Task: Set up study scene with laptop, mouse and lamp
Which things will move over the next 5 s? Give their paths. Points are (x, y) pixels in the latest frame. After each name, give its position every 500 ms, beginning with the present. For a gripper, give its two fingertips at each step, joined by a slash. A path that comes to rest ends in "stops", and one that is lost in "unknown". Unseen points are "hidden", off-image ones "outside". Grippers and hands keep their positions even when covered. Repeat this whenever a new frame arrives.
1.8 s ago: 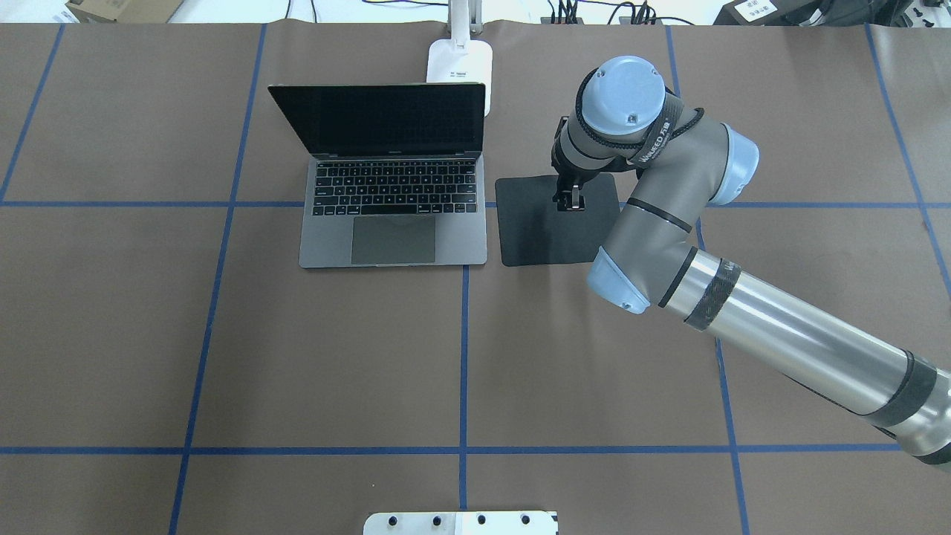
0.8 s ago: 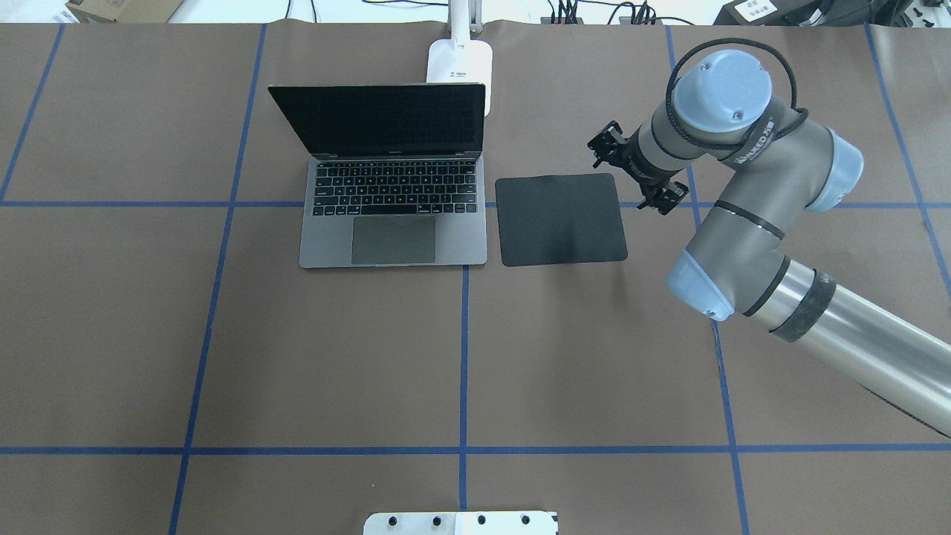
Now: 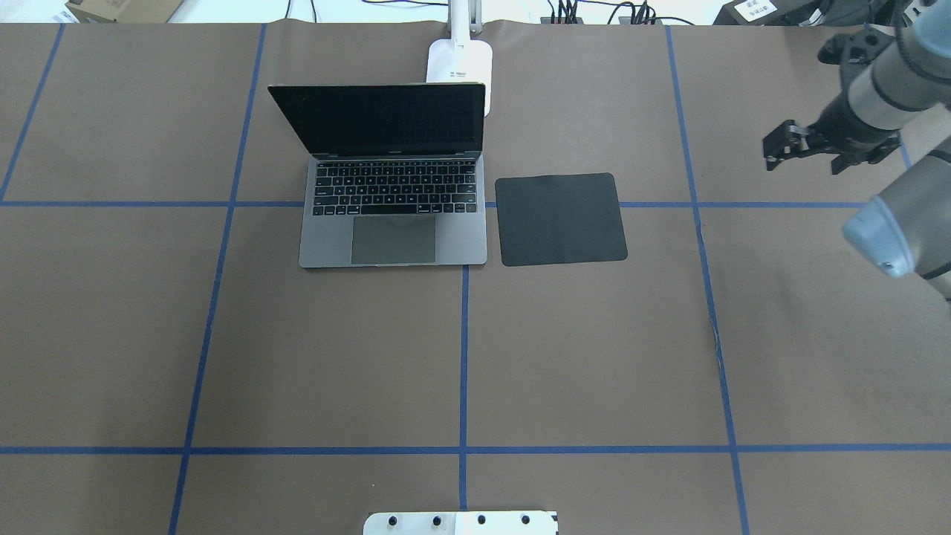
robot's right gripper: (771, 165)/(831, 168) (906, 194)/outside (927, 205)/outside (928, 206)/outside (933, 213)/outside stops

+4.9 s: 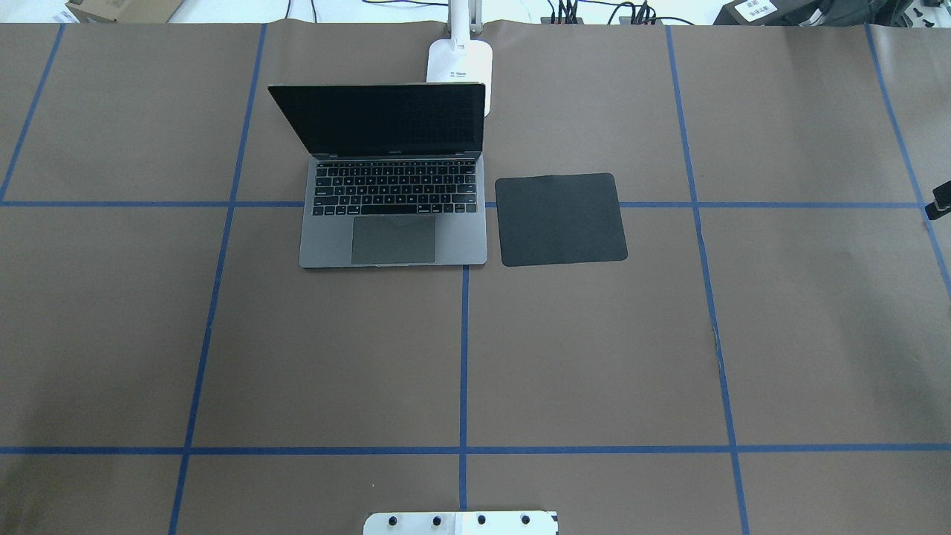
white computer mouse: hidden hidden hidden hidden hidden hidden hidden (86, 465) (186, 390) (302, 332) (407, 285)
robot's left gripper: outside outside outside outside outside outside outside (69, 477)/(106, 481) (169, 401)/(208, 401) (289, 341)/(331, 339) (389, 296)/(432, 292)

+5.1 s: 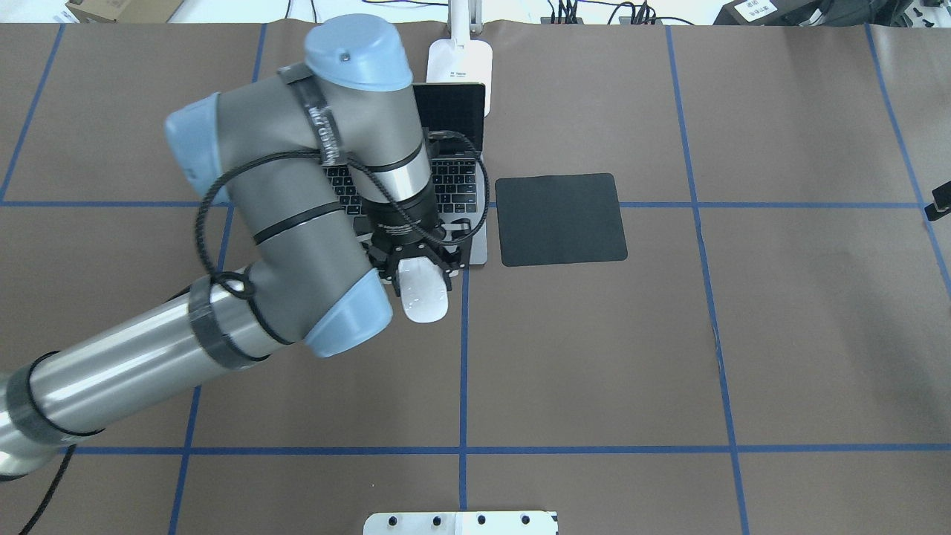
white computer mouse: (421, 279) (512, 243) (537, 224) (547, 217) (561, 221) (560, 218) stops
robot's left gripper: (404, 291)/(447, 286) (495, 255)/(534, 248) (522, 235)/(559, 228) (530, 223)/(565, 216) (547, 232)/(581, 223) (547, 225)/(580, 215) (541, 223)/(582, 212) (536, 222)/(587, 209) (536, 221)/(590, 209) (501, 235)/(557, 225) (383, 240)/(444, 238)

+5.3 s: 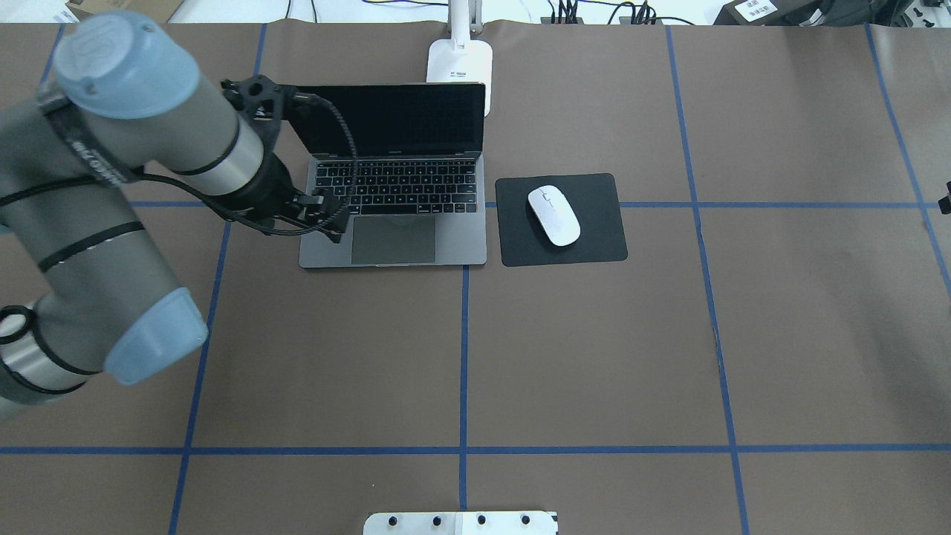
robot's left gripper: (278, 228)/(340, 235) (113, 193)/(170, 212) outside outside outside outside outside outside outside outside outside
robot's right gripper: (948, 207)/outside outside outside outside outside outside outside outside stops

